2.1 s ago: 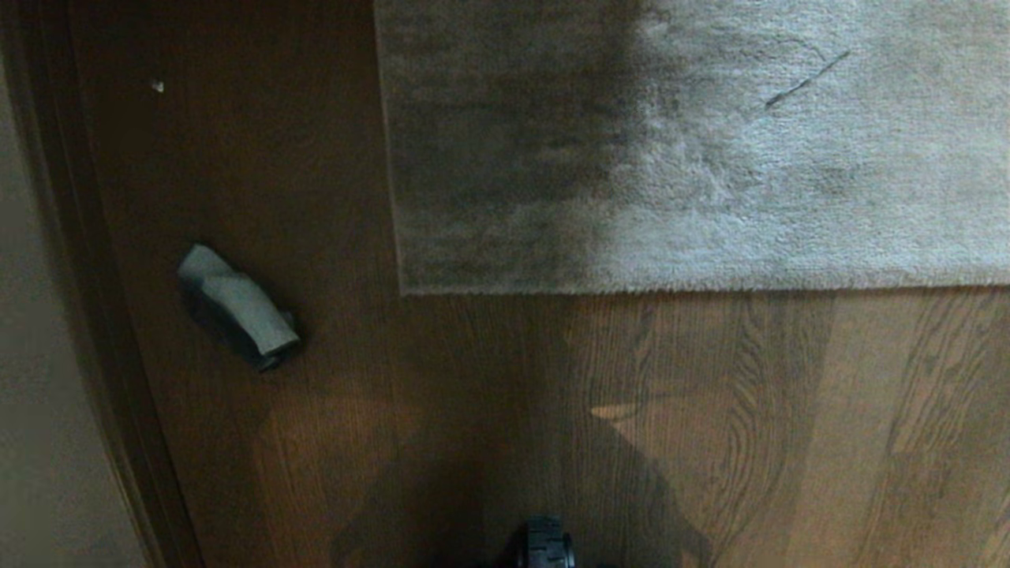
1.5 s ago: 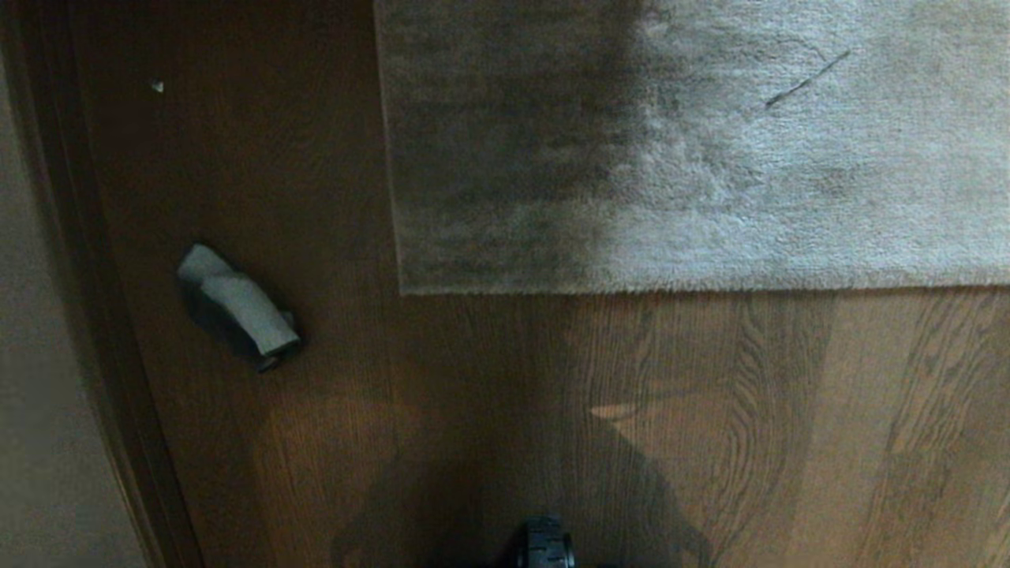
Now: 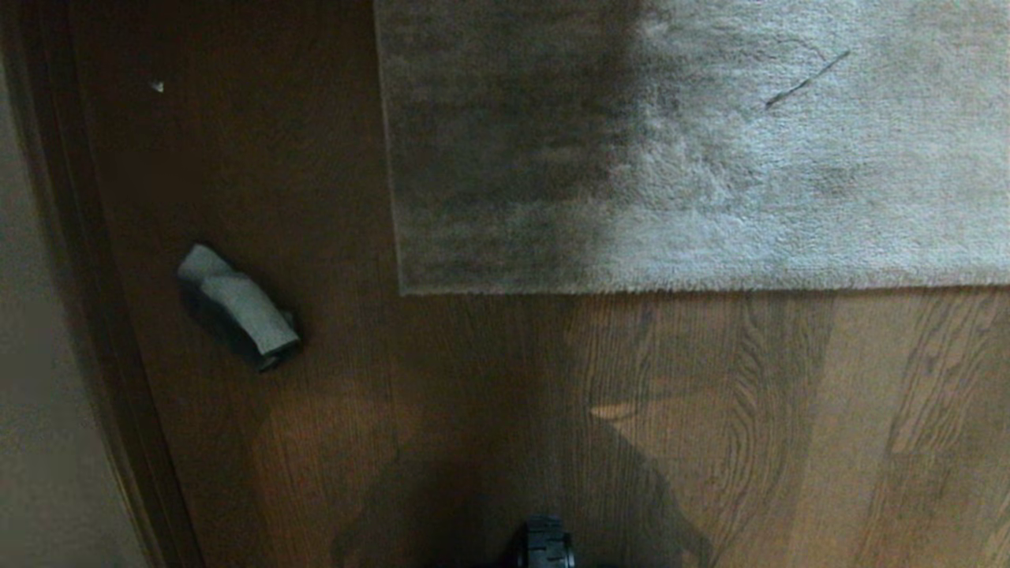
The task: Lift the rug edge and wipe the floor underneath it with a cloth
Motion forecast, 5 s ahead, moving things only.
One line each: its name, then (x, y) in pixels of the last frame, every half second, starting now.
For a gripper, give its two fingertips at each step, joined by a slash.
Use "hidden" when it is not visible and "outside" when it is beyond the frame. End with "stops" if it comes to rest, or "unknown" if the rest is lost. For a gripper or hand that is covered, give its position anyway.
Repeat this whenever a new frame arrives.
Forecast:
robot's left gripper: outside outside outside (75, 534)/(79, 534) (141, 495)/(144, 495) (164, 509)/(167, 509) (179, 527)/(182, 526) (187, 507)/(198, 507) (161, 511)/(229, 507) (150, 508)/(239, 501) (168, 506)/(258, 502)

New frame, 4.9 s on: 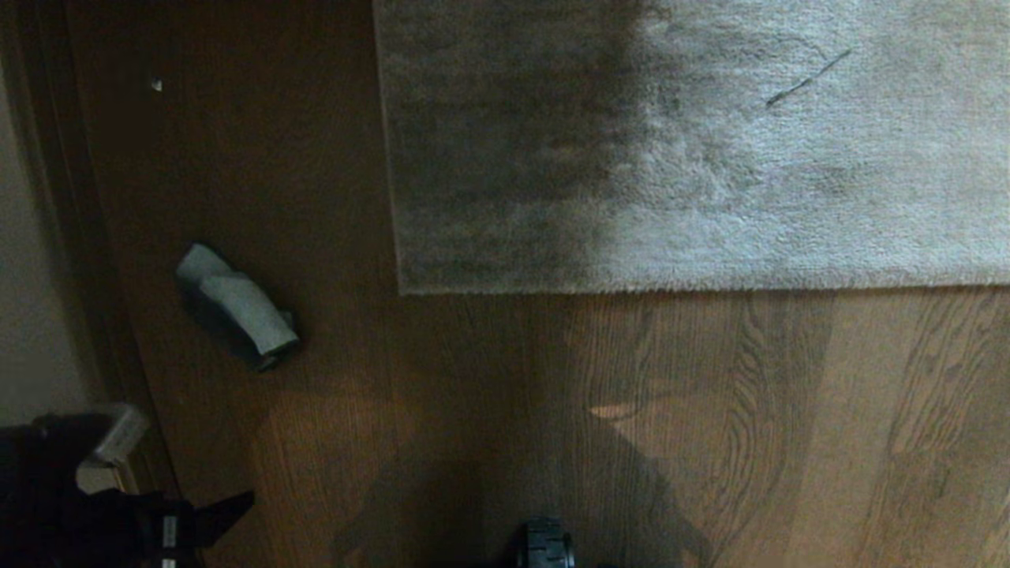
robot's left gripper: (162, 505)/(253, 500) (191, 524)/(277, 526) (207, 543)/(290, 553) (226, 542)/(306, 559) (241, 538)/(318, 560) (271, 521)/(342, 546) (308, 518)/(374, 549) (325, 510)/(390, 543) (331, 502)/(396, 535) (337, 503)/(401, 538) (341, 490)/(405, 524)

